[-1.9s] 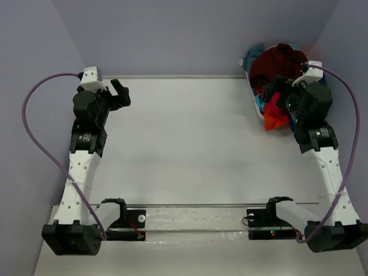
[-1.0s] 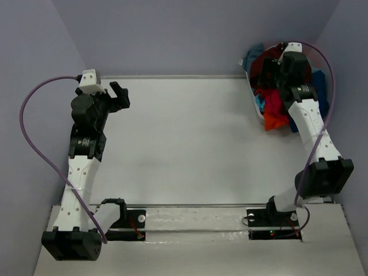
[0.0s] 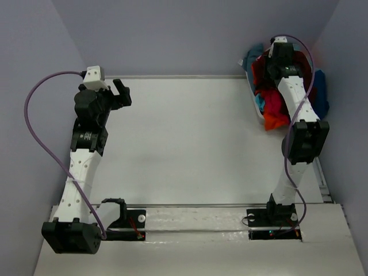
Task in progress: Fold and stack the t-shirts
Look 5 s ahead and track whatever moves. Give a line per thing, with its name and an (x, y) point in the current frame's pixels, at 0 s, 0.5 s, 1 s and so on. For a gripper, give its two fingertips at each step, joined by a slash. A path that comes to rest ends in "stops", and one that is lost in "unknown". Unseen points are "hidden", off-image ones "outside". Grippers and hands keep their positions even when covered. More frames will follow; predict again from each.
dark red t-shirt: (282, 72) (289, 74) (302, 64) (251, 81) (214, 98) (191, 115) (191, 125) (191, 125) (191, 125) (193, 124) (199, 117)
robot's left gripper: (107, 90)/(128, 88) (109, 90)/(130, 88) (111, 89)/(132, 88) (105, 82)/(127, 79) (94, 84)/(115, 76) (98, 87)/(119, 79) (108, 93)/(128, 87) (145, 101)/(160, 98) (167, 105)/(178, 98) (169, 106)/(178, 100) (176, 105)/(176, 105)
robot's right gripper: (271, 73)/(272, 73) (290, 43)/(292, 43) (321, 12)/(324, 12) (233, 38)/(235, 37) (200, 85)/(202, 84) (192, 127)/(194, 126) (183, 119)/(199, 114) (206, 125)/(222, 124) (189, 131)/(201, 130) (195, 131)/(196, 131) (201, 119)/(201, 119)

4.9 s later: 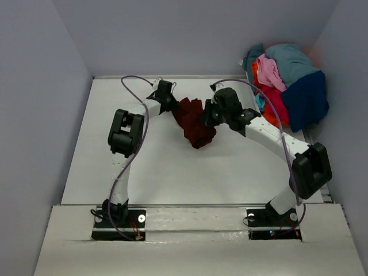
dark red t-shirt: (194, 122) (218, 98) (227, 99) (216, 110) (210, 106) (199, 109) (185, 114) (182, 109) (181, 105) (179, 105) (181, 100)
robot's left gripper: (176, 105)/(176, 105) (140, 74)/(140, 74) (179, 98)/(192, 109) (187, 87)/(202, 98) (192, 83)/(192, 83) (176, 61)/(176, 61) (179, 61)/(179, 61) (179, 55)/(179, 55) (172, 47)/(172, 47) (173, 49)/(173, 49) (165, 50)/(165, 50)
robot's right gripper: (199, 120)/(200, 120) (220, 75)/(220, 75) (223, 59)/(223, 59) (212, 72)/(213, 72) (208, 71)/(209, 72) (213, 84)/(215, 84) (195, 105)/(208, 99) (201, 104)/(214, 90) (161, 129)/(180, 114) (162, 98)/(185, 88) (197, 85)/(197, 85)

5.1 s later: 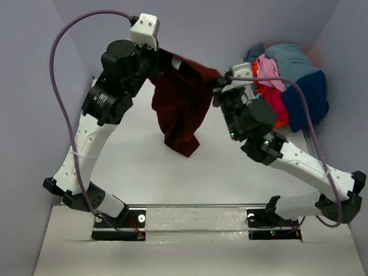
dark red t-shirt: (183, 98) (185, 100) (172, 104) (173, 101) (172, 130) (176, 134) (174, 137) (165, 145) stops
robot's left gripper: (160, 50)/(160, 50) (135, 52)/(135, 52) (133, 56)/(133, 56) (121, 58)/(121, 58) (131, 61)/(131, 61) (142, 103)/(142, 103) (125, 129)/(125, 129) (107, 135)/(120, 118) (142, 87)/(161, 86) (150, 111)/(166, 106) (153, 117)/(168, 110)
robot's right gripper: (212, 74)/(212, 73) (225, 56)/(226, 56) (221, 72)/(221, 72) (219, 68)/(220, 68) (220, 78)/(220, 78) (203, 90)/(203, 90) (163, 95)/(163, 95) (163, 105)/(178, 100) (212, 145)/(228, 148) (208, 154)/(221, 157) (208, 148)/(209, 148)

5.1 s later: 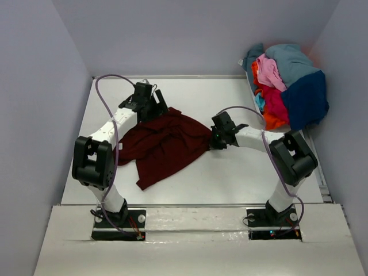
dark red t-shirt: (166, 144) (166, 142) (166, 142) (166, 142) (165, 140) (167, 108) (169, 81) (162, 104) (150, 114) (144, 136) (159, 153)
robot's left gripper: (153, 118)/(168, 111) (157, 125)/(170, 119) (155, 129)/(165, 120) (159, 126)/(165, 121) (155, 112)/(155, 112) (134, 55)/(134, 55) (55, 30)/(55, 30) (51, 35)/(51, 35) (10, 49)/(10, 49) outside (76, 57)/(76, 57)
robot's right gripper: (210, 147)/(210, 147) (215, 134)/(215, 134) (215, 135)/(215, 135) (215, 135)/(215, 135) (218, 132)/(218, 132) (234, 82)/(234, 82) (267, 62)/(267, 62) (274, 76)/(274, 76) (285, 76)/(286, 76) (291, 86)/(291, 86) (246, 114)/(247, 114)

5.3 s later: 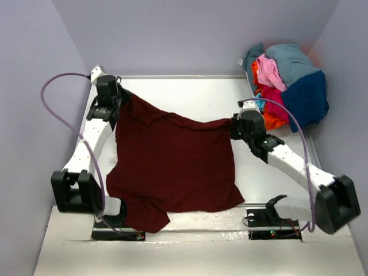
dark red t-shirt: (173, 164) (175, 145) (175, 136) stops
robot's left gripper: (126, 91)/(126, 91) (137, 80)/(137, 80) (135, 77)/(142, 69) (121, 87)/(131, 75) (138, 93)/(146, 81) (141, 96)/(147, 85) (144, 89)/(145, 88) stops
robot's right gripper: (230, 127)/(231, 127) (222, 107)/(222, 107) (222, 97)/(224, 97) (216, 84)/(232, 86) (214, 83)/(228, 89) (211, 87)/(224, 92) (212, 86)/(224, 91) (213, 91)/(224, 98) (215, 90)/(224, 95) (216, 89)/(225, 93) (222, 90)/(224, 90)

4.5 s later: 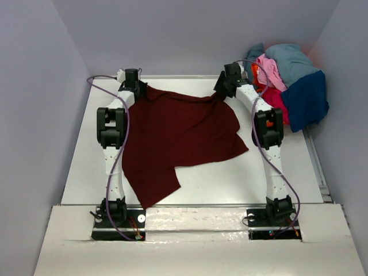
robot's left gripper: (146, 87)/(146, 87) (146, 88)/(146, 88) (143, 80)/(143, 80) (138, 65)/(138, 65) (140, 77)/(140, 77) (141, 79)/(141, 79) stops
robot's right gripper: (217, 89)/(225, 93) (222, 89)/(223, 89) (222, 82)/(222, 82) (215, 88)/(227, 91) (210, 68)/(222, 75) (214, 80)/(223, 86) (215, 93)/(226, 100) (218, 108)/(231, 115) (219, 72)/(231, 80) (222, 97)/(234, 102) (226, 99)/(232, 101)

